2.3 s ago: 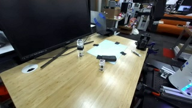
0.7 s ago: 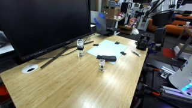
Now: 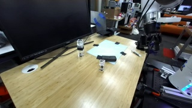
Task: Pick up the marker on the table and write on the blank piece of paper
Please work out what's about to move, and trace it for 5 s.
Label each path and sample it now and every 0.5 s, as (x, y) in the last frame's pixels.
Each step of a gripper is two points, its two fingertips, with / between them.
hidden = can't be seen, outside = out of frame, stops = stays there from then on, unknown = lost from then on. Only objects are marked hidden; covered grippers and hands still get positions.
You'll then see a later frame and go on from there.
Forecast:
gripper: (156, 50)/(148, 52) (156, 50)/(147, 52) (151, 52)/(141, 55) (150, 55)/(139, 58) (151, 54)/(140, 57) (149, 52)/(138, 55) (149, 52)/(138, 55) (146, 49)/(137, 52) (141, 51)/(134, 54) stops

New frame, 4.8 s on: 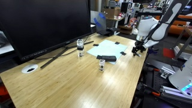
black and white marker: (136, 53) (136, 53) (136, 53) (136, 53) (136, 53) (136, 53) (135, 51) (134, 48) (133, 45) (130, 43) (127, 41)
gripper: (141, 52)/(134, 55) (141, 52)/(134, 55) (141, 52)/(134, 55) (138, 54)/(134, 55) (137, 54)/(135, 55) (137, 54)/(136, 54) (139, 52)/(137, 53) (135, 47)/(134, 48) (134, 46)/(133, 47) (136, 39)/(136, 40) (132, 40)/(132, 41)

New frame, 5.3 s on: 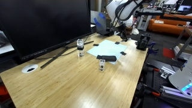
black and white marker: (125, 40) (125, 40) (121, 42) (118, 43) (116, 43) (117, 43) (116, 43) (113, 43) (110, 44) (109, 45) (110, 46)
gripper: (126, 40)/(126, 41) (126, 40)/(126, 41) (123, 41)/(123, 42) (119, 42)/(119, 43) (117, 42)/(117, 43) (118, 42)/(119, 43) (117, 41)/(117, 42) (113, 43)/(114, 44) (111, 43)/(112, 43) (110, 44)/(111, 45) (110, 44)/(111, 45)

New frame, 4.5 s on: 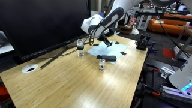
black and white marker: (109, 45) (110, 46) (111, 47) (112, 49) (112, 48) (112, 47) (114, 45) (115, 45) (116, 44) (114, 45) (112, 47)
gripper: (110, 44)/(111, 45) (110, 44)/(111, 45) (112, 47)/(112, 48) (114, 49)/(114, 50) (113, 48)/(114, 49) (115, 46)/(115, 47) (116, 45)/(116, 46) (116, 44)/(117, 45) (117, 44)/(118, 45) (115, 45)/(116, 46) (114, 47)/(115, 48)

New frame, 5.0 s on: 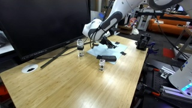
black and white marker: (112, 47) (112, 48) (111, 49) (111, 48) (111, 49) (113, 49) (114, 49) stops
gripper: (114, 47)/(115, 48) (114, 47)/(114, 48) (113, 48)/(114, 49) (113, 48)/(114, 49) (113, 48)/(114, 49) (113, 48)/(114, 49) (115, 48)/(115, 49) (118, 49)/(118, 50) (119, 48)/(120, 49) (116, 48)/(117, 49) (115, 46)/(116, 47)

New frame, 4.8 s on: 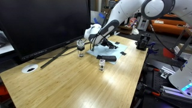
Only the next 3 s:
black and white marker: (113, 48) (118, 49) (123, 51) (127, 53) (126, 57) (125, 59) (124, 58)
gripper: (116, 47)/(116, 48) (116, 44)/(116, 45) (122, 48)/(123, 49) (128, 52)/(130, 52) (126, 55)/(128, 56) (123, 54)/(128, 56) unknown

